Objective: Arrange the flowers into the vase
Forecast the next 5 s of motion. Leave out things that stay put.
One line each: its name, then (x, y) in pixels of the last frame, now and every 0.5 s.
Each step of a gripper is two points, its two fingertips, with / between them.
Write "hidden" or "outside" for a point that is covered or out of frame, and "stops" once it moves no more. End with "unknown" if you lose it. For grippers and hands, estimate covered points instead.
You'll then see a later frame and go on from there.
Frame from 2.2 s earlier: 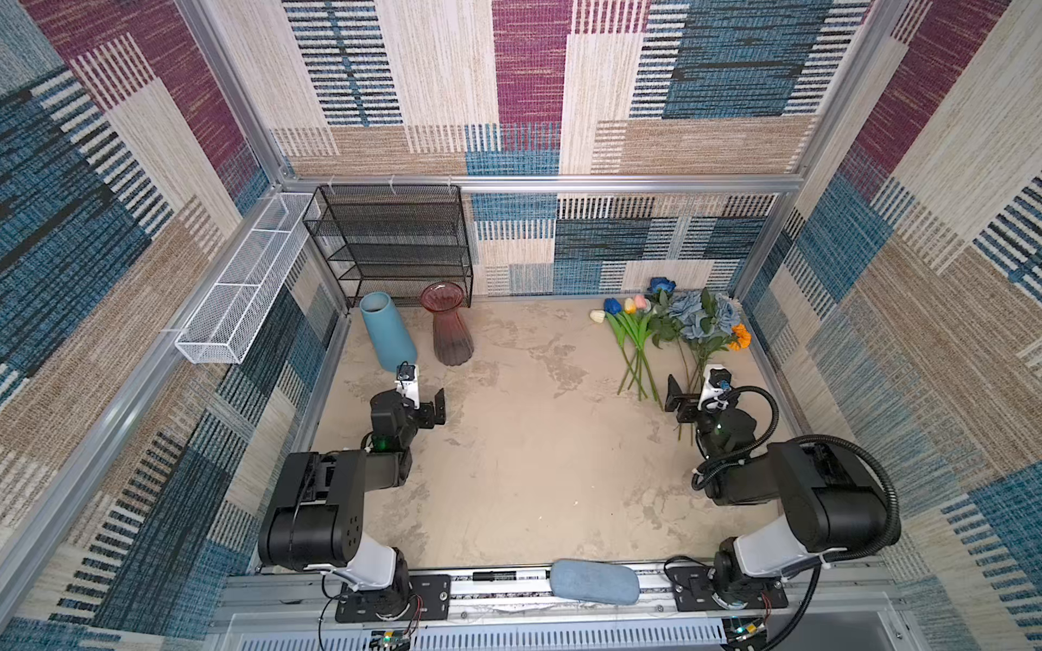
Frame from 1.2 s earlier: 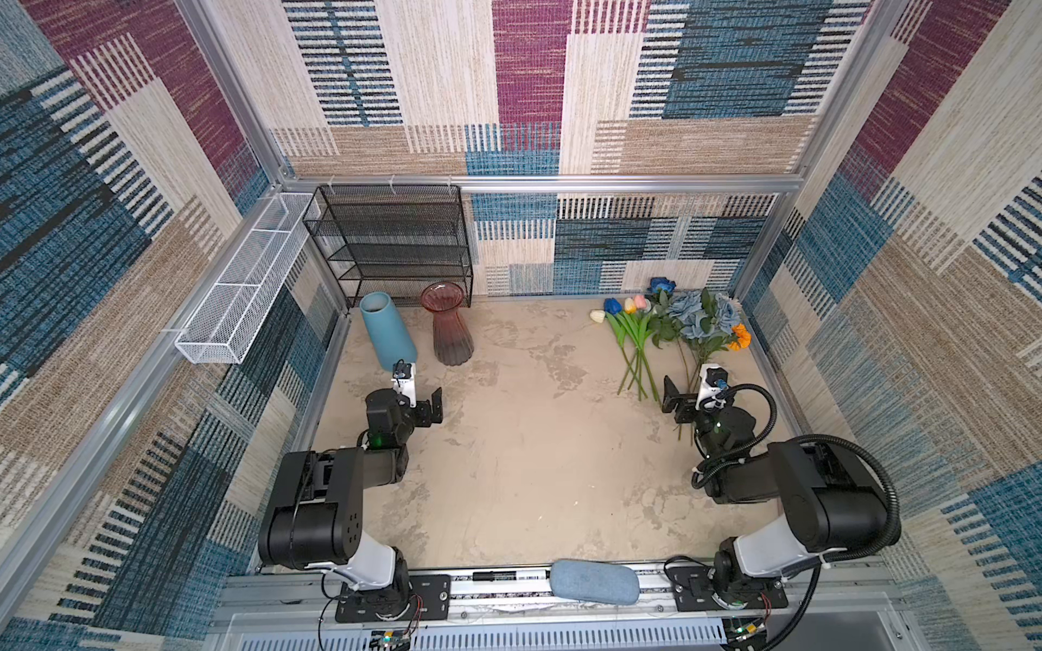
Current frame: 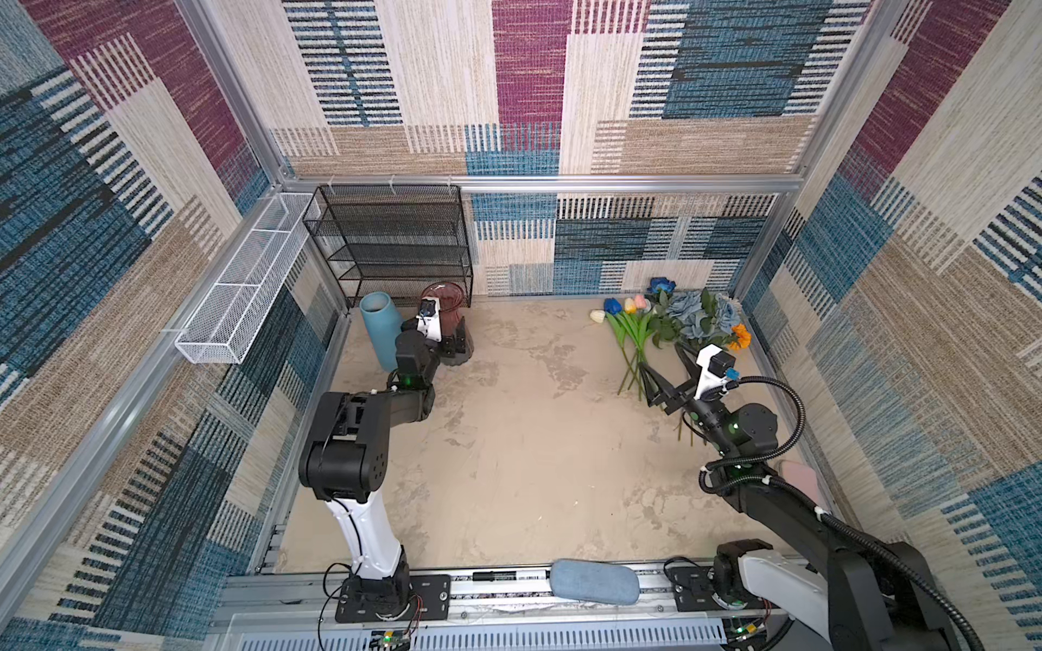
red glass vase: (448, 322) (449, 320) (448, 319) (487, 338) (553, 369) (557, 370) (554, 369) stops
robot's left gripper: (424, 315)/(463, 319) (428, 296)/(465, 300) (437, 295)/(461, 299) (460, 308)/(486, 316) (554, 342)/(573, 361) (560, 337)/(584, 363) (546, 332)/(575, 361) (533, 339)/(560, 369) (508, 358)/(540, 386) (509, 396)/(542, 431) (517, 424)/(544, 460)
robot's right gripper: (641, 362)/(676, 344) (643, 367)/(678, 345) (645, 366)/(681, 344) (655, 349)/(695, 333) (652, 350)/(689, 336) (656, 345)/(693, 332) (664, 328)/(701, 322) (663, 327)/(699, 323) (649, 305)/(684, 306) (634, 316)/(646, 316) (635, 346)/(649, 345)

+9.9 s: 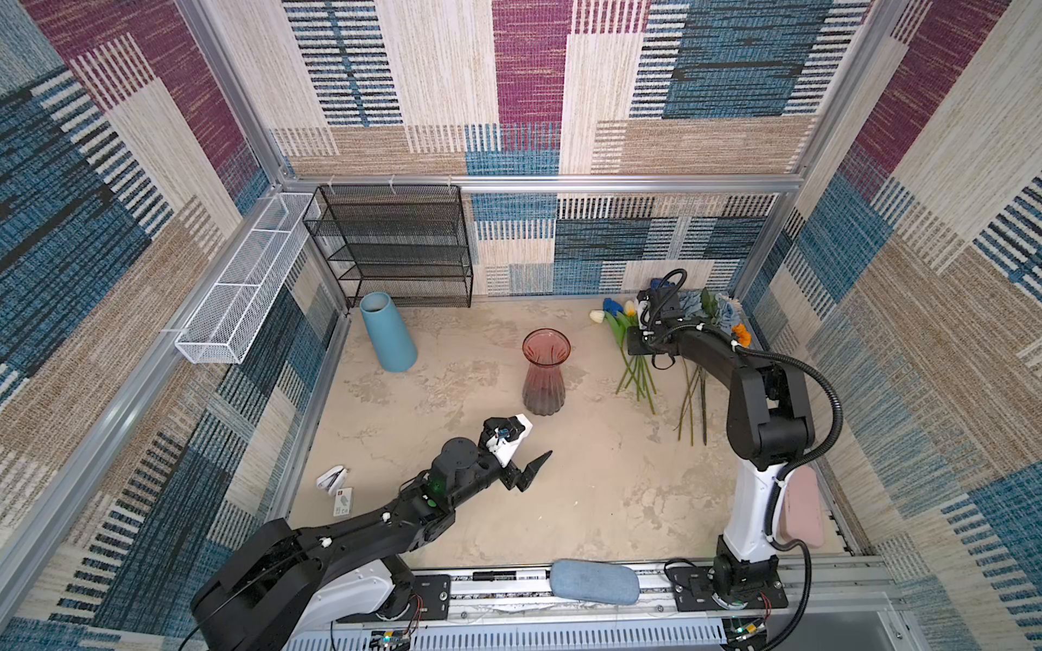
blue tulip: (632, 350) (630, 337) (618, 319) (585, 289) (548, 264) (544, 293) (541, 340) (534, 347) stops
robot's right gripper: (634, 343)/(635, 343) (631, 327)/(633, 326) (620, 317)/(621, 316) (580, 291)/(580, 290) (550, 280)/(550, 279) (548, 306)/(549, 304) (545, 316)/(551, 308) (554, 314)/(569, 299) (618, 296)/(631, 295) (635, 353)/(645, 354) (636, 360)/(640, 360)

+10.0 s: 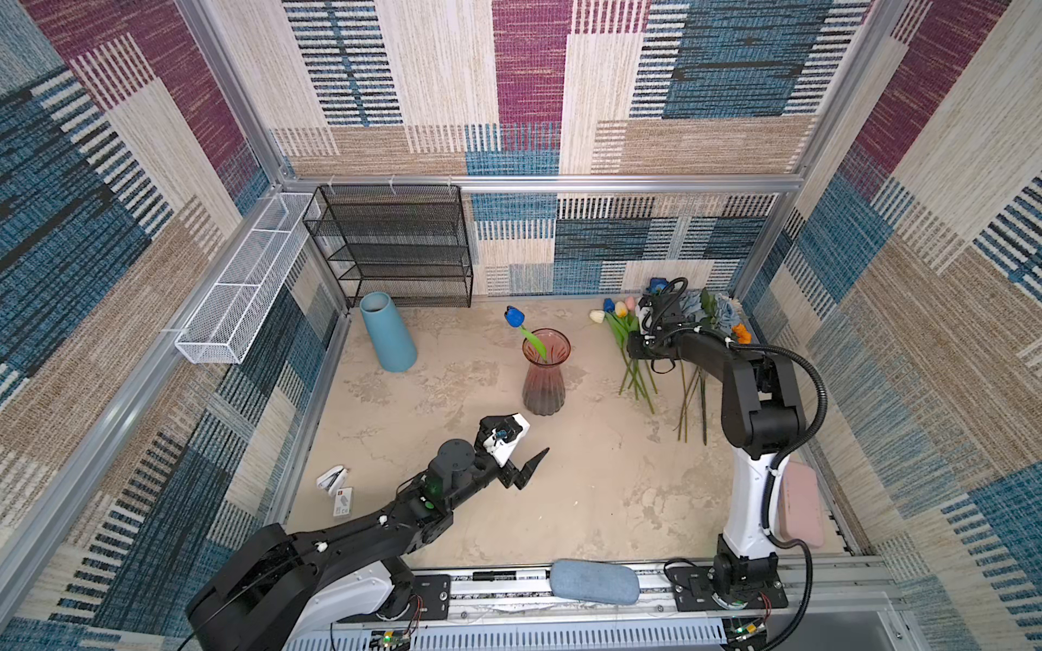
pale yellow tulip: (635, 350) (633, 347) (633, 343) (631, 335) (613, 303) (584, 269) (552, 246) (542, 282) (543, 309) (545, 332) (544, 340)
robot's right gripper: (628, 348)/(638, 348) (627, 345)/(629, 345) (630, 336)/(631, 336) (632, 331)/(633, 331) (619, 311)/(620, 311) (587, 267)/(587, 266) (557, 254)/(557, 254) (547, 284)/(547, 284) (547, 310)/(548, 308) (553, 317)/(561, 309) (603, 287)/(621, 281)

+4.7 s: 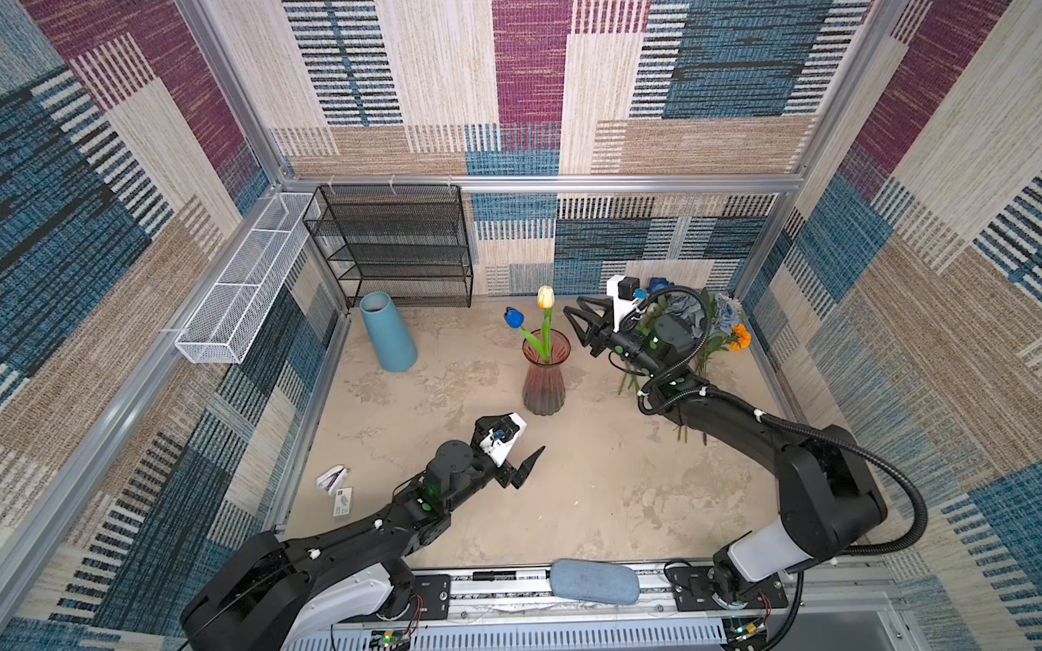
blue tulip: (624, 343) (624, 343) (624, 343) (624, 343) (619, 336) (611, 325) (602, 302) (598, 261) (578, 266) (560, 291) (554, 321)
robot's left gripper: (513, 416)/(543, 448) (512, 416)/(542, 448) (513, 417)/(543, 448) (513, 417)/(543, 449) (513, 416)/(543, 448) (512, 415)/(542, 446) (510, 415)/(541, 447) (506, 417)/(537, 448) (495, 417)/(527, 447) stops
robot's right gripper: (566, 309)/(578, 299) (616, 291)/(628, 291) (618, 344)/(629, 343) (617, 348)/(624, 348) (614, 343)/(616, 343) (613, 337)/(615, 337) (598, 309)/(599, 309) (588, 283)/(589, 282) (569, 282)/(570, 281) (555, 302)/(555, 301) (548, 323)/(549, 321)

